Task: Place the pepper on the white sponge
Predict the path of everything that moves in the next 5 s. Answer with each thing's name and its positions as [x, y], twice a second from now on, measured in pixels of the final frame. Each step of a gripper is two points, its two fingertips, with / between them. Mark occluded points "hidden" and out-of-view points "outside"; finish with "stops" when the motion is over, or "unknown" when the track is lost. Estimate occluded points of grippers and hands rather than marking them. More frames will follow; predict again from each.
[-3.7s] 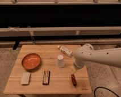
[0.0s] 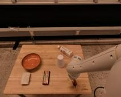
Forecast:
robot's right gripper: [68, 82]/[76, 73] [67, 82]/[76, 74] [68, 82]/[75, 75] [70, 79]/[73, 76] [64, 78]/[68, 74] [62, 77]/[64, 75] [67, 79]/[74, 72] [67, 81]/[78, 74] [67, 82]/[78, 75] [68, 82]/[76, 77] [72, 80]/[73, 79]

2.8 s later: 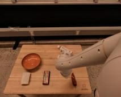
dark red pepper: [74, 80] [74, 80] [74, 80] [74, 80] [74, 80] [73, 80] [71, 79] [66, 77] [60, 76] [51, 75] [41, 74]
robot's right gripper: [64, 78]/[68, 73] [68, 81]/[78, 73] [68, 81]/[78, 74] [68, 82]/[78, 76] [70, 82]/[74, 79] [72, 80]/[73, 79] [70, 79]/[70, 78] [65, 77]/[65, 76] [59, 74]/[60, 74] [49, 72]/[50, 71] [40, 74]/[40, 73]

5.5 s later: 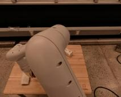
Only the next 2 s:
dark red pepper: [32, 73] [30, 72] [28, 72] [29, 75] [34, 82]
robot's right gripper: [33, 76]/[33, 75] [31, 75]/[32, 74] [28, 78]/[32, 71] [26, 81]/[33, 69] [26, 81]/[32, 70]

